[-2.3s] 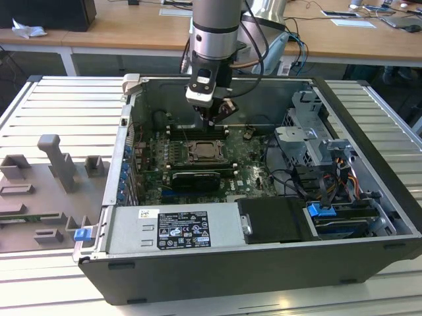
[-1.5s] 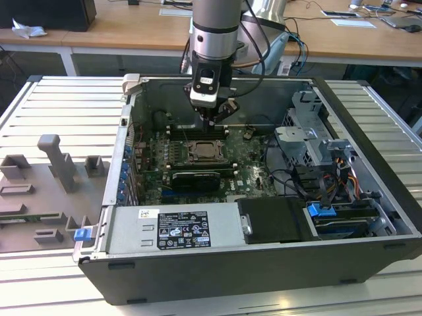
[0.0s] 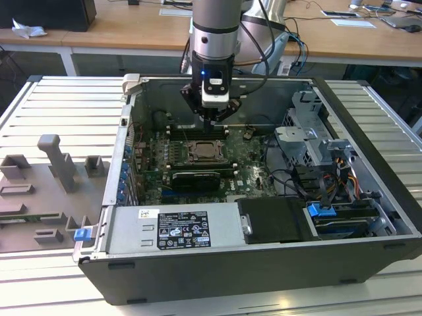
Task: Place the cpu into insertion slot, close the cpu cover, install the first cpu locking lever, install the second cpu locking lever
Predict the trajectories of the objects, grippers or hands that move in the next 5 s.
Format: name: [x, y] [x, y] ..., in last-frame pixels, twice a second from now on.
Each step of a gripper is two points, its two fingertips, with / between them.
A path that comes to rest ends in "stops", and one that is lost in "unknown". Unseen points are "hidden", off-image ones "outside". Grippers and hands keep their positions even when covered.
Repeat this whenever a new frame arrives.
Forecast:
gripper: [208, 132]/[208, 132] [209, 132]/[208, 132] [208, 132]/[208, 132] [208, 132]/[208, 132] [208, 132]/[208, 132] [208, 132]/[208, 132] [208, 132]/[208, 132] [204, 132]/[204, 132] [196, 132]/[196, 132] [195, 133]/[195, 133] [183, 133]/[183, 133]

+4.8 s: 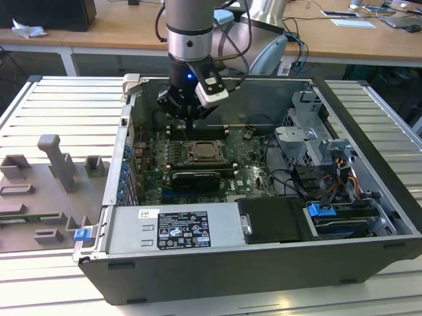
first metal CPU locking lever: [185, 134] [185, 134] [185, 134] [185, 134] [190, 134] [200, 135] stops
gripper: [187, 133]/[187, 133] [177, 133]/[177, 133] [174, 130]/[174, 130] [174, 127]/[174, 127] [186, 126]/[186, 126] [198, 128]/[197, 128] [198, 128]/[198, 128] [199, 130]/[198, 130] [201, 131]/[200, 131] stops

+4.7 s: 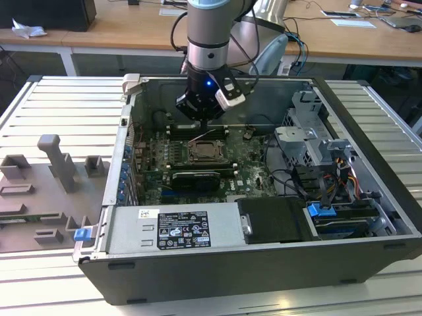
gripper: [203, 132]/[203, 132] [204, 132]/[204, 132] [206, 133]/[206, 133] [207, 134]/[207, 134] [209, 135]/[209, 135] [210, 137]/[209, 137] stops

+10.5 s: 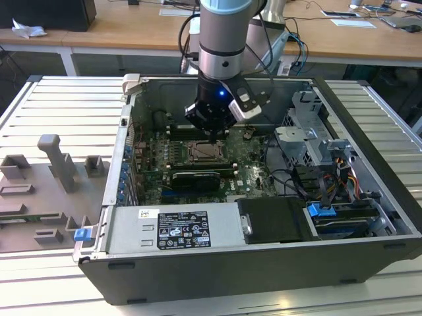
gripper: [213, 143]/[213, 143] [213, 144]/[213, 144] [213, 142]/[213, 142] [214, 145]/[214, 145] [213, 150]/[212, 150] [210, 152]/[209, 152] [202, 156]/[202, 156] [200, 160]/[200, 160] [196, 160]/[196, 160] [193, 160]/[192, 160] [191, 162]/[191, 162]

